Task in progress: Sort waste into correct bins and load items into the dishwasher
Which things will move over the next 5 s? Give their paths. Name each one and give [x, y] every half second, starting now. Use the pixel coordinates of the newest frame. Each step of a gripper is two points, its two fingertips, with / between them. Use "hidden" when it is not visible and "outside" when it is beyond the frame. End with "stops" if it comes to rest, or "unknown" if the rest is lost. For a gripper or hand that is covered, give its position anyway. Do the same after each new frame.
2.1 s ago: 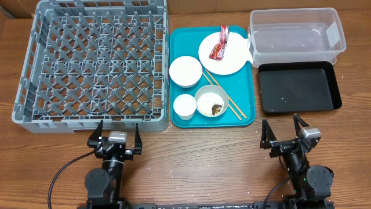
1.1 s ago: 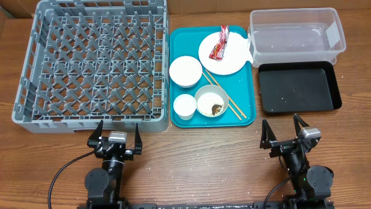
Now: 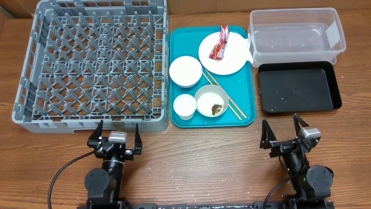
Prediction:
white paper napkin: [235, 50] [235, 50] [235, 50] [235, 50] [235, 50] hidden hidden [235, 50] [235, 50] [234, 50] [226, 49]
robot's right gripper: [265, 120]/[294, 115] [261, 122]/[288, 113] [274, 123]/[308, 109] [273, 101]/[307, 81] [244, 39]/[273, 30] [207, 48]/[236, 44] [204, 44]/[231, 40] [210, 45]/[235, 47] [220, 50]/[243, 53] [223, 57]/[233, 58] [226, 61]/[226, 61]

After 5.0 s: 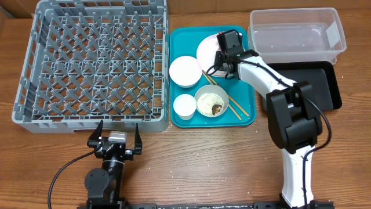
red snack wrapper: hidden [235, 10] hidden hidden [282, 31] stops
white paper napkin: [226, 49] [230, 21] [267, 27] [285, 41] stops
light grey bowl: [211, 101] [211, 101] [211, 101] [211, 101] [211, 101] [211, 101] [214, 103] [219, 105] [229, 101] [262, 81] [280, 73]
white rice: [209, 104] [209, 104] [209, 104] [209, 104] [209, 104] [209, 104] [213, 106] [217, 109] [227, 104] [260, 84] [282, 81]
brown food scrap: [216, 109] [216, 109] [216, 109] [216, 109] [216, 109] [216, 109] [220, 110] [225, 111] [233, 106] [265, 86] [287, 84]
robot's right gripper: [226, 61]/[226, 61] [243, 23]/[243, 23] [277, 18]/[297, 32] [249, 27]/[276, 38] [200, 75]/[217, 79] [195, 90]/[208, 93] [197, 96]/[205, 98] [204, 103]/[205, 103] [205, 100]/[205, 100] [251, 69]/[251, 69] [276, 66]/[276, 66]

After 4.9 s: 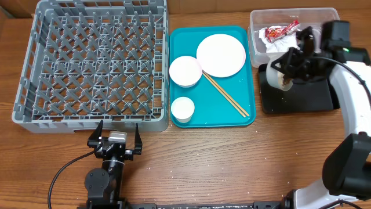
light grey bowl: [279, 73] [280, 73] [283, 73] [286, 74] [289, 74] [276, 72] [262, 68] [251, 77] [230, 92] [225, 106] hidden
white rice: [282, 79] [281, 91] [282, 96] [283, 94] stops
brown food scrap: [286, 81] [289, 96] [291, 103] [293, 103] [294, 103] [294, 103] [294, 103] hidden hidden [294, 103] [294, 103]
robot's right gripper: [273, 66]/[273, 66] [279, 74]/[279, 74] [291, 67]/[291, 67] [298, 63]/[298, 63] [298, 63]/[298, 63] [296, 62]/[296, 62] [268, 56]/[268, 56] [297, 56]/[297, 56] [228, 81]/[228, 81] [211, 106]/[211, 106] [211, 104]/[215, 104]

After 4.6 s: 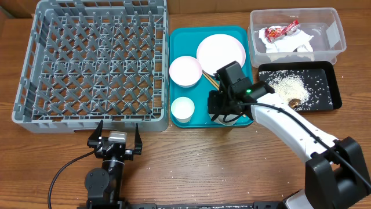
light grey bowl: [225, 109] hidden hidden hidden hidden hidden [216, 101] stops
white cup: [183, 110] [183, 110] [183, 110] [183, 111] [184, 111] [189, 100] [197, 82] [192, 88] [181, 90] [179, 88] [173, 93]
robot's left gripper: [103, 122]/[135, 124] [103, 122]/[135, 124] [102, 122]/[134, 124] [106, 124]/[137, 126] [100, 117]/[134, 118] [121, 113]/[148, 108] [152, 111]/[170, 106] [173, 98]/[175, 93] [175, 96]/[173, 91] stops
robot's right gripper: [211, 106]/[211, 106] [210, 105]/[214, 105] [190, 106]/[202, 106] [191, 112]/[196, 112] [193, 110]/[197, 111] [195, 112]/[195, 112] [214, 87]/[215, 87] [205, 92]/[205, 92] [194, 91]/[194, 91] [191, 90]/[191, 90] [188, 95]/[188, 95]

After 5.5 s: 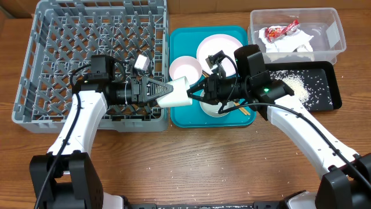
white cup: [174, 93] [176, 92] [174, 91] [154, 84] [146, 95] [144, 100] [146, 99] [147, 99] hidden [147, 99] [147, 99]
robot's left gripper: [174, 93]/[172, 88] [175, 93]/[173, 89] [169, 92]/[169, 87] [136, 80]/[149, 75] [128, 95]/[144, 94] [135, 100]/[152, 98] [129, 103]/[156, 101] [141, 77]/[170, 77] [182, 85]/[208, 87] [195, 102]/[207, 102] [200, 103]/[205, 102]
robot's right gripper: [187, 94]/[187, 94] [187, 92]/[187, 92] [194, 83]/[202, 87] [211, 89]/[223, 94] [215, 94]/[227, 99] [216, 96]/[228, 101] [216, 96]/[229, 101] [221, 95]/[231, 98] [280, 86]/[299, 98] [283, 89]/[308, 106] [284, 89]/[308, 106]

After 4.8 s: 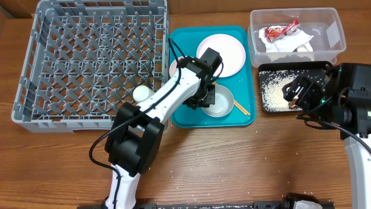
light grey bowl: [216, 101] [216, 101] [217, 106] [187, 89] [157, 72] [126, 55] [143, 58] [140, 53] [129, 52] [141, 55] [147, 57]
robot's left gripper: [199, 104]/[204, 104] [199, 105]/[204, 105] [200, 107]/[200, 107] [151, 59]/[151, 59] [114, 48]/[114, 48] [122, 54]/[122, 54] [136, 57]/[136, 57] [134, 54]/[134, 54] [125, 53]/[125, 53] [129, 59]/[138, 60] [128, 62]/[145, 64]

